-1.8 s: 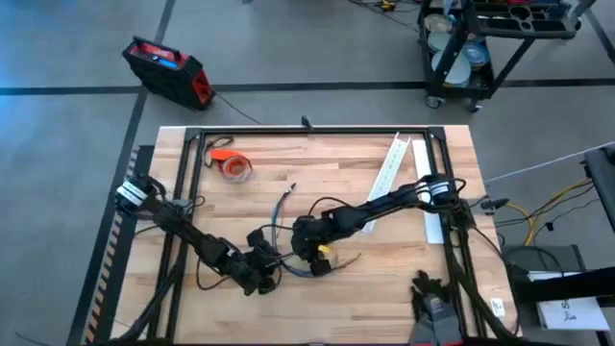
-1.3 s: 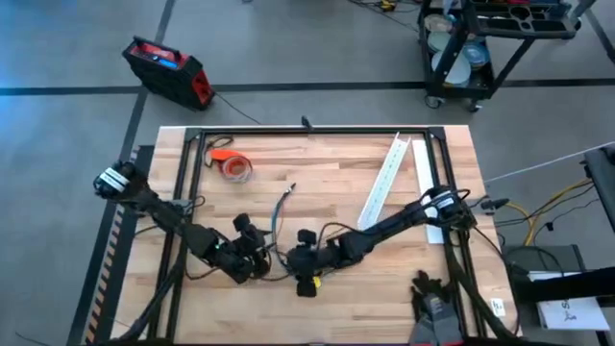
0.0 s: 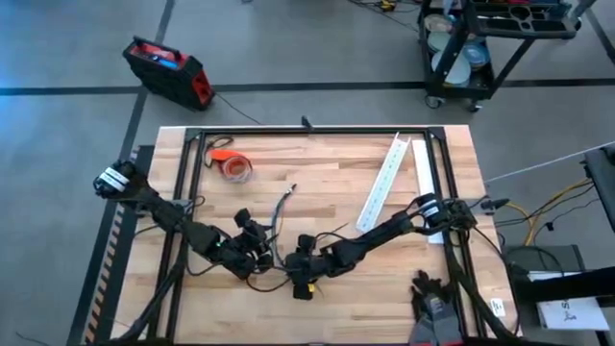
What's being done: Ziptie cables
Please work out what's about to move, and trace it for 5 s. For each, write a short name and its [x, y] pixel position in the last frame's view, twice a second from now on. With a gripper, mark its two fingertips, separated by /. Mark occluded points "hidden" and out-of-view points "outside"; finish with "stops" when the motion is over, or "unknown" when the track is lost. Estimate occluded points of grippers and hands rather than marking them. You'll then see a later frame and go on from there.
black zip tie: [315, 242] [311, 237] [310, 235] [310, 234] [309, 234] [308, 233] stops
left gripper: [275, 226]/[277, 248] [276, 227]/[277, 248] [276, 227]/[277, 249] [281, 237]/[280, 255] [285, 247]/[284, 262] [290, 256]/[287, 267] [292, 259]/[291, 263] stops
right gripper: [283, 261]/[283, 266] [283, 259]/[284, 264] [286, 258]/[287, 262] [289, 259]/[290, 263] [291, 260]/[292, 264] [293, 260]/[294, 264] [293, 260]/[294, 264] [291, 260]/[292, 264] [289, 259]/[291, 265] [291, 258]/[293, 270] [293, 254]/[295, 267]

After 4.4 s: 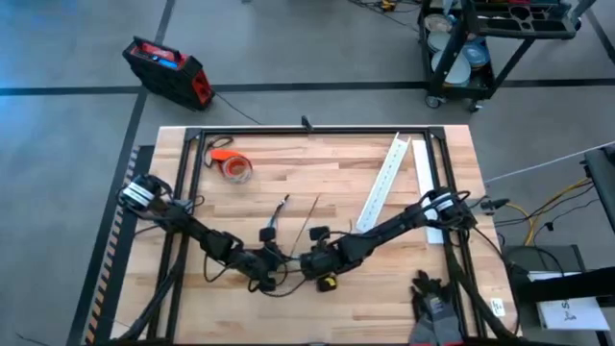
multicolored wire bundle: [284, 252] [284, 252] [283, 253] [282, 253] [281, 255] [275, 266] [266, 274] [261, 278] [261, 275] [267, 269] [280, 261]
black zip tie: [302, 229] [305, 230] [307, 232] [305, 231] [298, 232] [290, 245] [280, 252] [271, 255] [268, 251] [275, 248] [288, 245]
white slotted cable duct: [383, 183] [383, 183] [383, 183] [383, 183] [383, 183] [378, 185] [354, 196] [334, 204] [325, 206] stops
left gripper: [289, 258]/[288, 261] [290, 257]/[289, 261] [290, 256]/[289, 260] [289, 257]/[288, 261] [284, 262]/[283, 266] [275, 276]/[274, 280] [268, 283]/[267, 287] [264, 286]/[263, 290] [265, 282]/[264, 286] [273, 274]/[273, 278] [287, 264]/[287, 268]
right gripper: [290, 259]/[292, 270] [292, 255]/[295, 268] [294, 251]/[298, 265] [304, 245]/[310, 263] [318, 234]/[326, 254] [320, 215]/[328, 228] [302, 220]/[310, 233] [286, 224]/[294, 236] [288, 235]/[295, 250] [305, 249]/[309, 269] [313, 249]/[309, 272]

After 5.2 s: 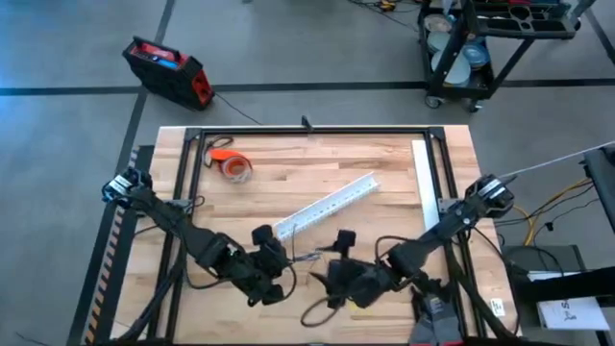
multicolored wire bundle: [284, 258] [293, 251] [314, 235] [319, 235] [325, 235] [327, 233] [327, 226] [327, 207] stops
black zip tie: [293, 244] [296, 237] [318, 222] hidden hidden hidden hidden hidden hidden hidden hidden
left gripper: [292, 259]/[292, 263] [297, 250]/[298, 254] [318, 235]/[319, 238] [322, 232]/[324, 241] [326, 229]/[329, 243] [328, 229]/[331, 243] [323, 233]/[324, 237] [300, 219]/[301, 223] [297, 220]/[298, 224] stops
right gripper: [316, 249]/[309, 273] [312, 231]/[313, 249] [341, 219]/[342, 225] [347, 211]/[348, 217] [353, 204]/[354, 209] [356, 197]/[357, 202] [356, 191]/[357, 196] [354, 185]/[356, 191] [349, 190]/[351, 195] [345, 192]/[347, 197] [345, 192]/[347, 197]

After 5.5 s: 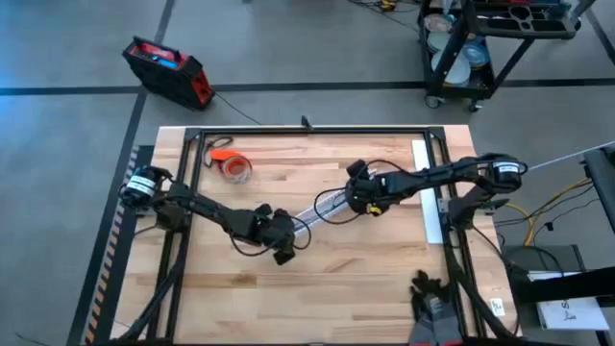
left gripper: [292, 223]/[293, 227] [298, 220]/[299, 228] [296, 214]/[304, 234] [297, 219]/[304, 236] [296, 221]/[303, 237] [295, 220]/[302, 235] [289, 222]/[294, 235] [285, 224]/[290, 237] [282, 226]/[286, 238] [279, 227]/[283, 239] [275, 228]/[279, 239]
right gripper: [345, 192]/[347, 197] [348, 189]/[351, 195] [348, 189]/[351, 195] [348, 189]/[351, 195] [351, 189]/[354, 194] [352, 187]/[355, 193] [354, 186]/[357, 192] [361, 189]/[363, 194] [363, 192]/[365, 198] [363, 195]/[365, 201] [364, 198]/[366, 204]

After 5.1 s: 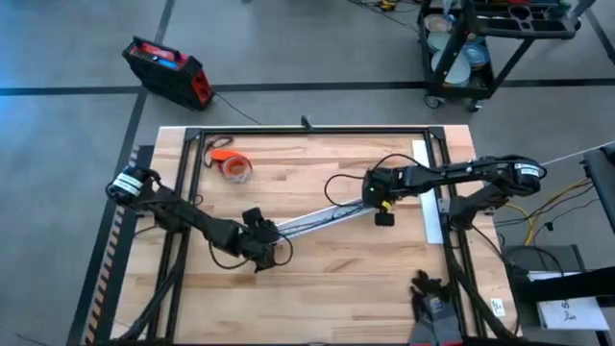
multicolored wire bundle: [320, 220] [316, 221] [313, 223] [308, 236] [305, 236] [299, 231] [295, 228] stops
white slotted cable duct: [318, 220] [314, 221] [311, 222] [306, 235] [299, 235] [294, 232] [290, 230] stops
left gripper: [275, 229]/[279, 239] [271, 229]/[274, 240] [267, 231]/[270, 241] [262, 236]/[263, 246] [253, 239]/[254, 248] [246, 237]/[248, 246] [241, 236]/[244, 245] [238, 237]/[241, 246] [237, 238]/[241, 247] stops
right gripper: [364, 199]/[366, 205] [362, 200]/[364, 206] [362, 201]/[364, 207] [367, 204]/[369, 211] [368, 215]/[370, 224] [362, 210]/[364, 219] [352, 205]/[354, 213] [343, 198]/[342, 206] [340, 194]/[339, 203] [342, 195]/[342, 203] [344, 195]/[344, 203]

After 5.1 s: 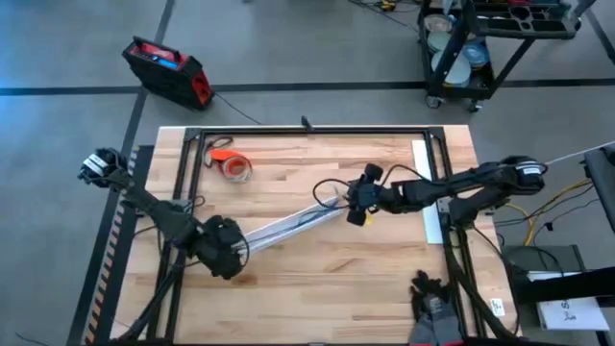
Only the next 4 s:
multicolored wire bundle: [293, 227] [297, 226] [301, 225] stops
flat white duct cover: [428, 191] [428, 191] [428, 191] [428, 191] [428, 191] [428, 191] [427, 191] [420, 194] [406, 203]
left gripper: [237, 241]/[242, 252] [248, 237]/[256, 252] [259, 234]/[269, 253] [266, 232]/[277, 253] [258, 237]/[266, 254] [238, 234]/[244, 250] [238, 235]/[244, 251] [252, 231]/[260, 254] [245, 229]/[255, 250]
right gripper: [344, 195]/[345, 203] [345, 195]/[347, 203] [347, 196]/[348, 204] [349, 195]/[352, 204] [357, 192]/[360, 202] [378, 182]/[381, 193] [401, 163]/[415, 165] [403, 166]/[418, 164] [383, 180]/[398, 174]

